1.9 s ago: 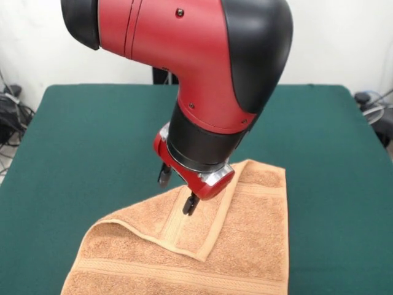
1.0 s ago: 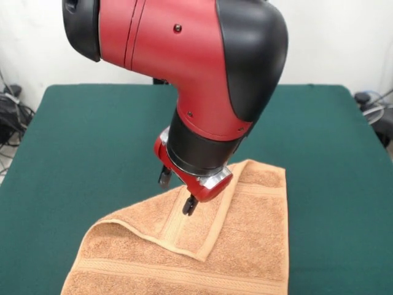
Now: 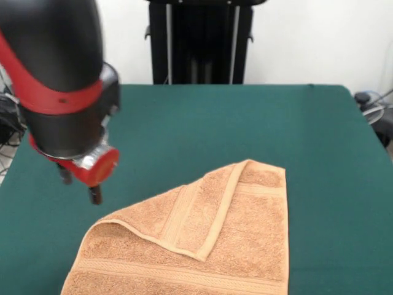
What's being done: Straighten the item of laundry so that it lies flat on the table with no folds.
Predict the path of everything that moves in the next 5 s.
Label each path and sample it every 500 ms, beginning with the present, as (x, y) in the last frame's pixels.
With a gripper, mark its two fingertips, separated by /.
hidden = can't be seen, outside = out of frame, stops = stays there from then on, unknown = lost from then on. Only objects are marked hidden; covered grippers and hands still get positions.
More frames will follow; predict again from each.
gripper: (93, 201)/(71, 186) (93, 195)/(69, 180) (117, 201)/(93, 184) (108, 206)/(85, 189) (99, 224)/(77, 212) (129, 222)/(107, 214) (162, 218)/(138, 211) (183, 209)/(156, 203) (173, 225)/(144, 217) (150, 242)/(121, 233) (140, 252)/(113, 243)

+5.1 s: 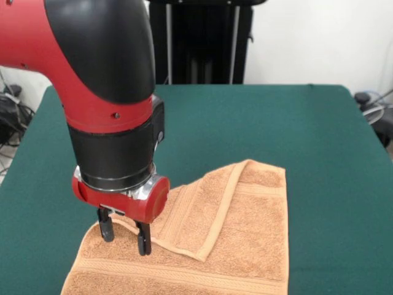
orange towel: (193, 243) (193, 243) (193, 243) (193, 243) (193, 242) (192, 235) (198, 218) (204, 187) (208, 192) stops
gripper: (138, 255)/(111, 245) (128, 261)/(104, 251) (126, 255)/(105, 245) (139, 246)/(118, 237) (151, 233)/(131, 225) (167, 211)/(147, 203) (189, 178)/(170, 170) (211, 86)/(193, 81) outside outside (163, 60)/(146, 55)

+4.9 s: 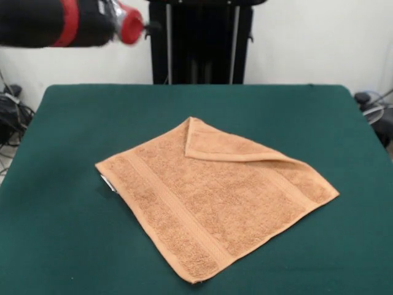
gripper: (158, 36)/(141, 31) (187, 66)/(167, 59) (207, 32)/(186, 21) (179, 84)/(159, 72) (156, 128)/(134, 115) (185, 146)/(161, 131) (218, 174)/(193, 160) (215, 191)/(192, 177) (208, 186)/(186, 170) (238, 156)/(216, 141) (291, 148)/(264, 135)

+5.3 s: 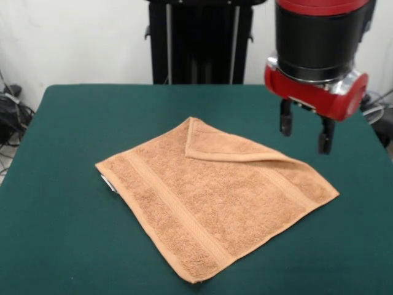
gripper: (319, 150)/(291, 137) (328, 170)/(301, 156) (313, 185)/(289, 170) (304, 192)/(282, 177) (307, 149)/(286, 133) (306, 139)/(287, 119) (292, 156)/(277, 134) (292, 155)/(280, 131) (292, 143)/(282, 118) (294, 138)/(284, 113) (283, 132)/(275, 106)

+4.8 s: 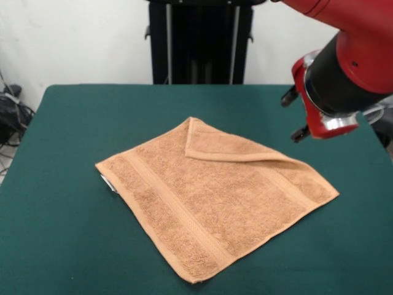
gripper: (291, 134)/(282, 109) (266, 134)/(259, 109) (236, 149)/(230, 124) (224, 154)/(222, 131) (214, 162)/(214, 139) (194, 164)/(194, 142) (181, 148)/(184, 127) (189, 144)/(191, 123) (191, 165)/(192, 146) (189, 171)/(191, 153) (195, 163)/(197, 146)

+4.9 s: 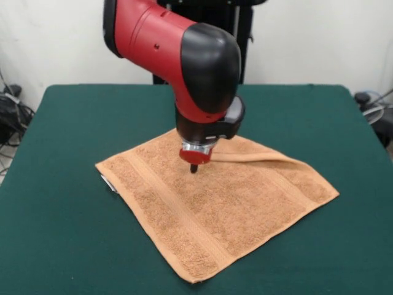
gripper: (191, 167)/(194, 149) (203, 159)/(205, 141) (212, 154)/(213, 137) (203, 137)/(203, 137) (211, 132)/(211, 132) (233, 118)/(233, 118) (245, 115)/(245, 115) (245, 111)/(245, 111) (231, 117)/(231, 117) (210, 164)/(210, 164) (201, 224)/(201, 224)

